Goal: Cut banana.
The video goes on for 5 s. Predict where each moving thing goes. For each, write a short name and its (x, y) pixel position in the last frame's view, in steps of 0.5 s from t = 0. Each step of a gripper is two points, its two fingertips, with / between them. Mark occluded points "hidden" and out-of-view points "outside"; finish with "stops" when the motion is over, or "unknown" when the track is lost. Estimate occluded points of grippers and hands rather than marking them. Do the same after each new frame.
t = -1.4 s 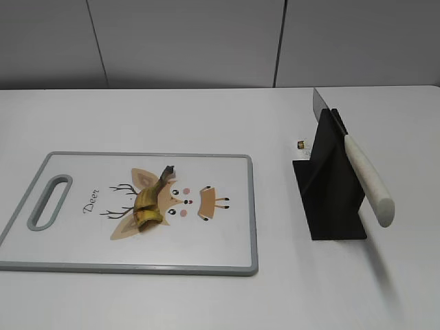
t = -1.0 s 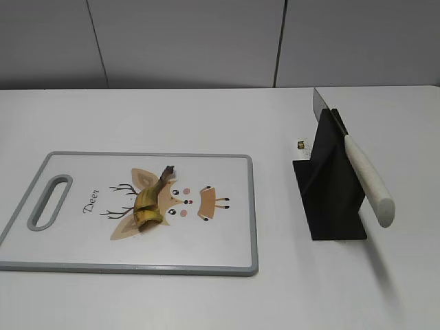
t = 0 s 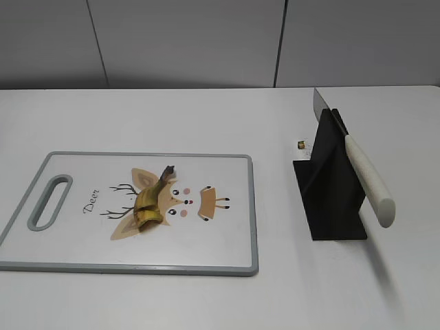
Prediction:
robot's right gripper: outside outside outside outside (429, 144)/outside (376, 166)/(433, 158) (356, 193)/(410, 186) (358, 206)/(392, 202) (358, 204)/(388, 201) (360, 205)/(386, 202) (364, 205)/(378, 204)

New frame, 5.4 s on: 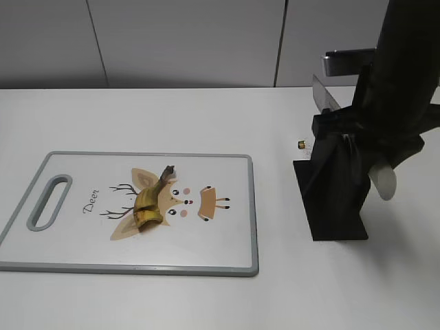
white-handled knife: (349, 129) (345, 96) (342, 62) (291, 73) (239, 84) (189, 104) (161, 122) (157, 123) (153, 122) (153, 122) (158, 151)
robot's left gripper: outside outside outside outside outside (7, 49)/(12, 93) (71, 92)/(64, 133) (78, 104)/(75, 137) (81, 121)/(77, 143) (83, 133)/(83, 133) (96, 156)/(96, 157)
robot's right gripper: (359, 178)/(374, 177) (363, 124)/(378, 123) (371, 103)/(385, 99) (359, 105)/(365, 96) (324, 91)/(325, 82) (283, 114)/(281, 105) (244, 128)/(242, 120) (244, 128)/(242, 119) (239, 128)/(237, 120) (240, 131)/(239, 123) (245, 154)/(244, 147)

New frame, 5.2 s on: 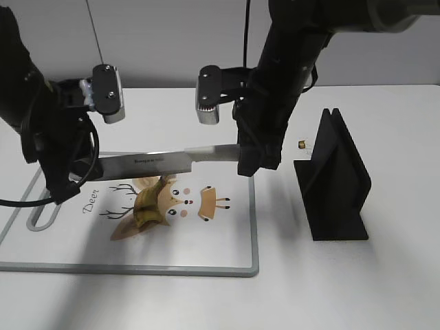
white-handled knife: (160, 163) (161, 178) (161, 183) (160, 183) (160, 184) (161, 186) (163, 190) (163, 190) (161, 173) (155, 127) (154, 105)
robot's left gripper: (101, 170)/(101, 170) (107, 190)/(107, 190) (108, 190)/(108, 190) (108, 192)/(108, 192) (111, 197)/(111, 197) (110, 204)/(110, 205) (114, 213)/(114, 213) (115, 214)/(115, 214) (113, 203)/(113, 203) (93, 147)/(93, 147) (82, 122)/(82, 123)
robot's right gripper: (246, 168)/(245, 160) (244, 186)/(243, 178) (241, 187)/(240, 179) (240, 188)/(239, 179) (240, 189)/(239, 180) (237, 194)/(236, 186) (239, 206)/(238, 198) (238, 204)/(237, 196) (237, 185)/(236, 177) (236, 135)/(236, 126) (239, 115)/(239, 104)

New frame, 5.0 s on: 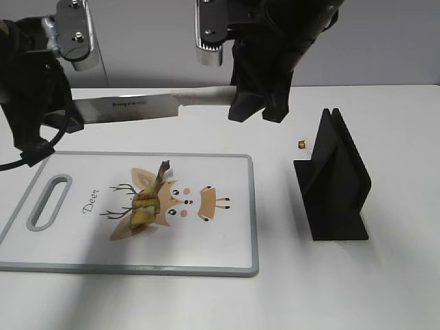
white-handled knife: (153, 105) (165, 115) (184, 97) (211, 63) (269, 66) (328, 81) (388, 88) (392, 114) (372, 133) (366, 137) (359, 140)
robot's left gripper: (82, 123)/(82, 123) (80, 82)/(86, 130) outside/(36, 73) outside outside outside stops
robot's right gripper: (239, 115)/(239, 104) (246, 120)/(245, 111) (257, 112)/(258, 103) (262, 92)/(270, 87) (300, 103)/(313, 101) (351, 126)/(366, 125) (417, 143)/(434, 144) (420, 171)/(437, 172) (384, 177)/(400, 178) (376, 175)/(392, 175) (368, 180)/(383, 180)

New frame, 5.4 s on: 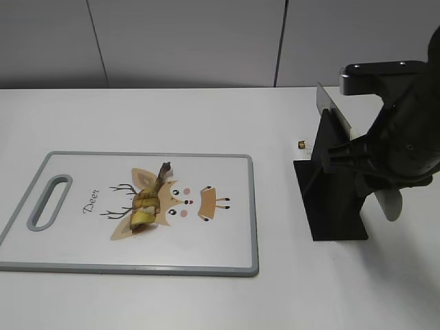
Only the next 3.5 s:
robot's right gripper: (363, 187)/(377, 186) (337, 184)/(394, 183) (375, 163)/(432, 143) outside outside stops

